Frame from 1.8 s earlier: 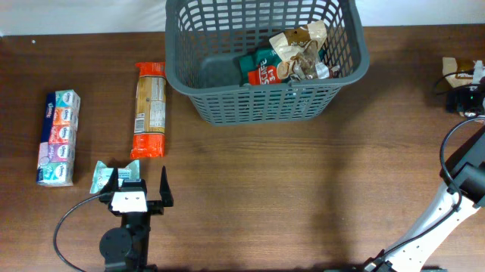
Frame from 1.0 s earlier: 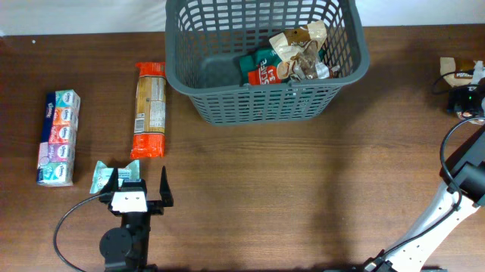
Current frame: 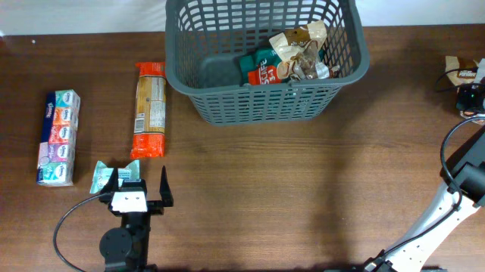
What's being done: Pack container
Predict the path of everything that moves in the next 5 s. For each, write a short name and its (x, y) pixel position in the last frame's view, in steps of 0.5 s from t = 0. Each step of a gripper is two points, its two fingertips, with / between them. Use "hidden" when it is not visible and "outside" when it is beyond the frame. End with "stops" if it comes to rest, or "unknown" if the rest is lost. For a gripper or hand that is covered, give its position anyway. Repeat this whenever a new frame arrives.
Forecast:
beige and brown snack pouch: (468, 90) (470, 88) (471, 32) (410, 24) (349, 16) (306, 20) (285, 48) (255, 75) (233, 78) stops
robot's right gripper: (470, 103)/(470, 103) (469, 100)/(469, 100) (470, 32)/(470, 32) outside outside (308, 19)/(308, 19) (299, 55)/(301, 55) (275, 58)/(303, 50) (293, 5)/outside (427, 5)/outside outside

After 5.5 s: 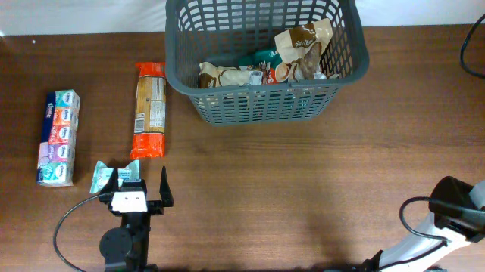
robot's left gripper: (121, 169)/(162, 168) (121, 169)/(162, 168) (114, 163)/(158, 162) (106, 162)/(152, 160) (87, 112)/(137, 118) (53, 110)/(105, 111) (19, 144)/(68, 139) (14, 131)/(62, 132) (17, 127)/(60, 129) (20, 131)/(63, 133) (14, 151)/(56, 144)
robot's right gripper: outside (476, 70)/outside stops

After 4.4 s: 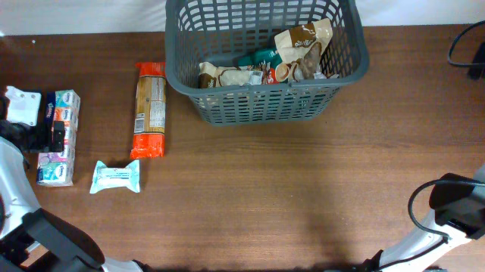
robot's left gripper: (20, 131)/(63, 133) (10, 146)/(53, 141) (4, 137)/(47, 128) (31, 139)/(67, 131) (36, 143)/(72, 136) (40, 148)/(75, 142) (26, 156)/(63, 150) (31, 153)/(66, 147) (39, 151)/(74, 146) (53, 157)/(84, 151) (65, 153)/(71, 152)

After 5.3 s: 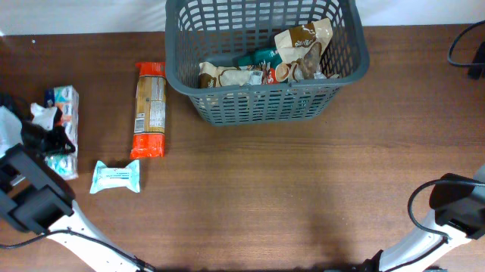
beige and brown snack pouch: (233, 78) (235, 78) (238, 78) (258, 79) (275, 81) stops
multicolour tissue multipack: (61, 132) (87, 59) (160, 21) (173, 19) (184, 19) (212, 18) (239, 17) (261, 20) (275, 26) (283, 33) (293, 39)
grey plastic basket: (267, 57) (269, 56) (275, 56) (301, 57) (324, 58) stops
robot's left gripper: (66, 150)/(73, 148) (76, 51)/(85, 52) (168, 11)/(176, 16) (218, 16)/(226, 22) (174, 10)/(183, 15) outside outside/(246, 5) (268, 7)/(275, 17) (276, 23)/(281, 31) (279, 34)/(284, 42) (279, 45)/(284, 52)

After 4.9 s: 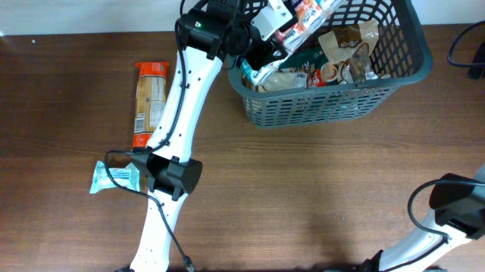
beige and brown snack pouch: (275, 81) (275, 81) (275, 81) (273, 81) (263, 80) (253, 78) (249, 77) stops
multicolour tissue multipack: (292, 38) (300, 48) (296, 57) (291, 64) (281, 64) (271, 64) (267, 64) stops
grey plastic basket: (324, 58) (324, 58) (324, 58) (321, 58) (307, 59) (292, 60) (286, 60) stops
robot's left gripper: (280, 45)/(285, 51) (269, 39)/(286, 61) (257, 33)/(279, 62) (232, 23)/(257, 51) (189, 21)/(220, 40) (168, 13)/(202, 31) outside/(193, 6) outside (65, 33)/(111, 29) (106, 69)/(143, 65) (123, 94)/(157, 89)

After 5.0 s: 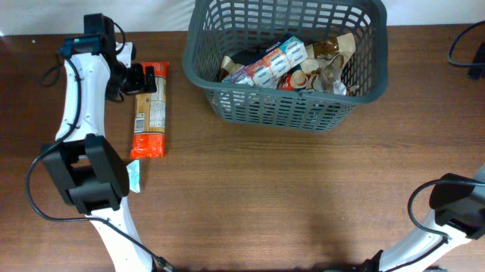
orange spaghetti packet: (149, 110) (149, 110) (149, 110) (149, 110) (150, 110) (150, 107) (149, 102) (115, 39) (173, 9) (217, 9) (233, 15)
robot's left gripper: (123, 94)/(157, 89) (142, 110)/(174, 107) (140, 113)/(172, 111) (140, 119)/(172, 117) (139, 121)/(171, 120) (149, 126)/(160, 125) (151, 119)/(154, 119) (117, 45)/(120, 45) outside outside (246, 6)/(250, 8)

